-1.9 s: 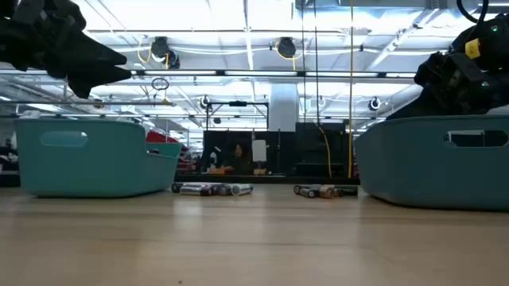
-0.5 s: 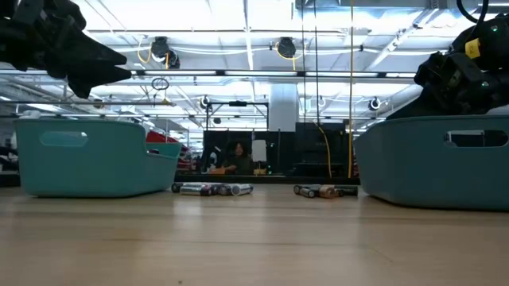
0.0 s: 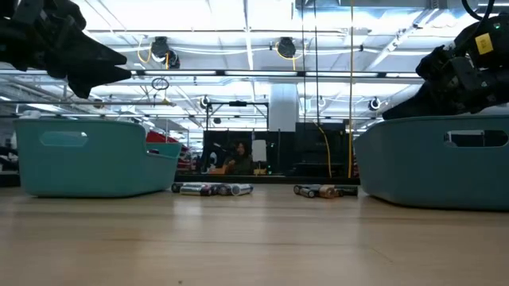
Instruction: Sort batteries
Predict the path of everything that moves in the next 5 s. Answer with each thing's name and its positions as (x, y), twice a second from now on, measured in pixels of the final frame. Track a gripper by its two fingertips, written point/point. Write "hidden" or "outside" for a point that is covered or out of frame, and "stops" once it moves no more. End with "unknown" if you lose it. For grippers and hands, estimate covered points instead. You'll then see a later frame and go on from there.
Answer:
robot's left gripper: (131, 74)/(126, 60) (132, 73)/(128, 63) (133, 68)/(130, 56) (133, 65)/(130, 56) (162, 61)/(163, 53) (166, 51)/(168, 43) (165, 58)/(165, 49) (168, 71)/(168, 63) (132, 153)/(120, 152) (118, 166)/(112, 170) (121, 152)/(114, 159)
robot's right gripper: (381, 116)/(381, 116) (381, 115)/(381, 115) (380, 114)/(380, 114) (378, 118)/(378, 118) (374, 101)/(374, 101) (373, 97)/(373, 97) (373, 87)/(373, 87) (373, 84)/(373, 84) (372, 72)/(372, 72) (374, 67)/(374, 67) (374, 74)/(374, 74)

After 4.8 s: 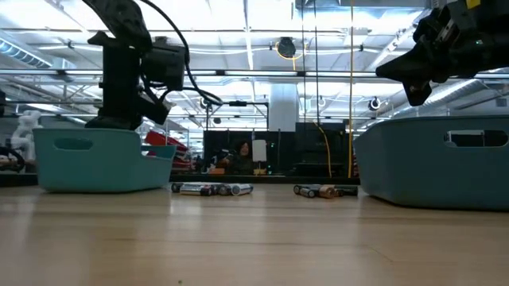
small dark battery: (221, 187) (221, 187) (221, 187) (221, 187) (221, 186) (220, 184) (211, 161) hidden hidden hidden hidden
robot's left gripper: (123, 157)/(118, 165) (149, 119)/(145, 124) (218, 133)/(213, 135) (225, 162)/(220, 169) (233, 174)/(228, 179) (231, 189)/(228, 192) (224, 147)/(224, 147) (144, 114)/(142, 114) (180, 118)/(178, 119) (189, 165)/(186, 169) (184, 183)/(182, 185)
robot's right gripper: (374, 72)/(374, 72) (370, 85)/(370, 85) (352, 77)/(352, 77) (349, 80)/(349, 80) (349, 80)/(349, 80) (349, 80)/(349, 80) (349, 81)/(349, 81) (349, 81)/(349, 81) (351, 80)/(351, 80) (355, 79)/(355, 79) (357, 79)/(357, 79)

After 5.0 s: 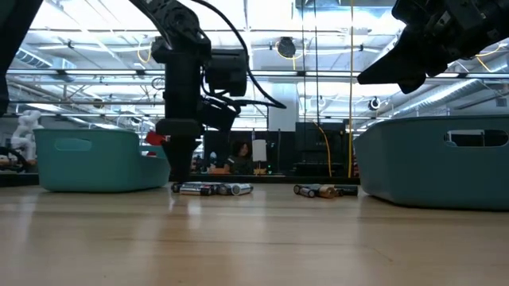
silver and black battery: (187, 188) (186, 188) (185, 188) (185, 188) (185, 188) (183, 187) (185, 185) (172, 155) (146, 114) hidden hidden
thin silver and black battery: (196, 191) (196, 191) (196, 191) (196, 191) (196, 191) (186, 192) (172, 194) (157, 197) (143, 199) (134, 200) (134, 200)
silver and black battery: (200, 189) (200, 189) (200, 189) (200, 189) (200, 189) (191, 191) (178, 192) (168, 194) (158, 195) (150, 196) (145, 196)
silver and black battery: (205, 188) (205, 188) (205, 188) (205, 188) (205, 188) (200, 190) (192, 191) (184, 193) (179, 193) stops
Energizer AA battery: (231, 189) (231, 189) (231, 189) (231, 189) (231, 189) (245, 191) (258, 192) (270, 193) (278, 194) stops
silver battery: (242, 189) (242, 189) (242, 189) (242, 189) (242, 189) (284, 191) (305, 191) stops
robot's left gripper: (184, 183)/(182, 185) (174, 185)/(172, 186) (174, 185)/(164, 187) (181, 185)/(175, 190) (175, 194)/(170, 197) (170, 193)/(167, 195) (181, 193)/(179, 195) (197, 144)/(196, 145) (126, 115)/(124, 115) (149, 105)/(141, 105) (153, 135)/(125, 141)

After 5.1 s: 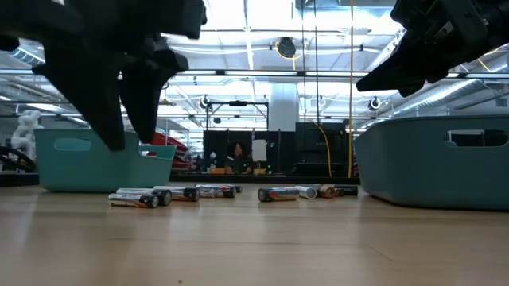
thin silver and black battery: (134, 200) (134, 200) (134, 200) (134, 200) (134, 200) (151, 146) (125, 96) hidden hidden hidden hidden
silver and black battery: (144, 196) (145, 196) (145, 196) (147, 196) (149, 195) (148, 195) (148, 195) (148, 195) (148, 195) (148, 195) (139, 163)
robot's left gripper: (153, 146)/(127, 153) (150, 170)/(125, 177) (153, 178)/(129, 186) (153, 202)/(131, 215) (142, 212)/(139, 213) (158, 147)/(156, 147) (128, 100)/(126, 100) (117, 100)/(107, 105) (164, 131)/(150, 131) (156, 187)/(136, 194) (144, 213)/(139, 215)

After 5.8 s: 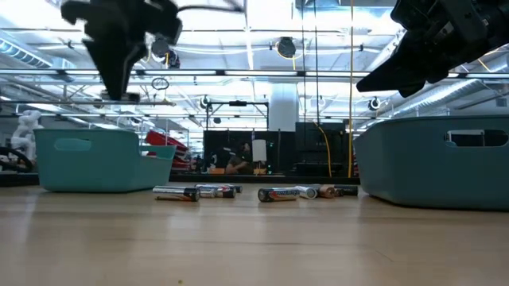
silver and black battery: (177, 194) (177, 194) (177, 194) (179, 174) (182, 155) (161, 126) (133, 114) (115, 122) hidden hidden hidden
robot's left gripper: (120, 102)/(118, 102) (160, 107)/(152, 106) (182, 167)/(167, 170) (176, 203)/(167, 208) (183, 174)/(180, 176) (152, 111)/(151, 111) (119, 115)/(117, 116) (113, 124)/(110, 125) (118, 123)/(113, 126) (190, 116)/(186, 119) (207, 137)/(202, 142)
robot's right gripper: (356, 87)/(356, 87) (356, 87)/(356, 87) (356, 88)/(356, 88) (356, 89)/(356, 89) (357, 89)/(357, 89) (357, 90)/(357, 90) (357, 90)/(357, 90) (357, 90)/(357, 90) (357, 90)/(357, 90) (345, 59)/(345, 59) (297, 124)/(297, 124)

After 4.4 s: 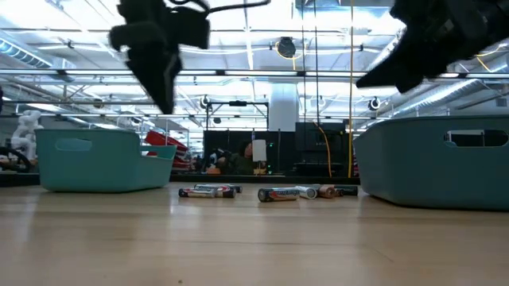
black battery: (306, 189) (306, 189) (306, 189) (306, 189) (306, 189) (304, 188) (300, 188) (300, 150) (350, 112) hidden hidden
robot's left gripper: (173, 115)/(169, 115) (211, 134)/(207, 139) (193, 128)/(188, 131) (190, 137)/(184, 141) (186, 142)/(180, 147) (185, 143)/(179, 147) (182, 146)/(175, 151) (179, 148)/(172, 153) (190, 135)/(183, 139) (197, 126)/(191, 127) (213, 114)/(210, 113)
robot's right gripper: (354, 80)/(354, 80) (300, 103)/(300, 104) (320, 170)/(319, 170) (318, 187)/(315, 186) (315, 182)/(310, 180) (301, 184)/(293, 181) (298, 192)/(292, 190) (301, 183)/(300, 183) (342, 93)/(342, 93) (402, 154)/(396, 155) (351, 104)/(347, 107)

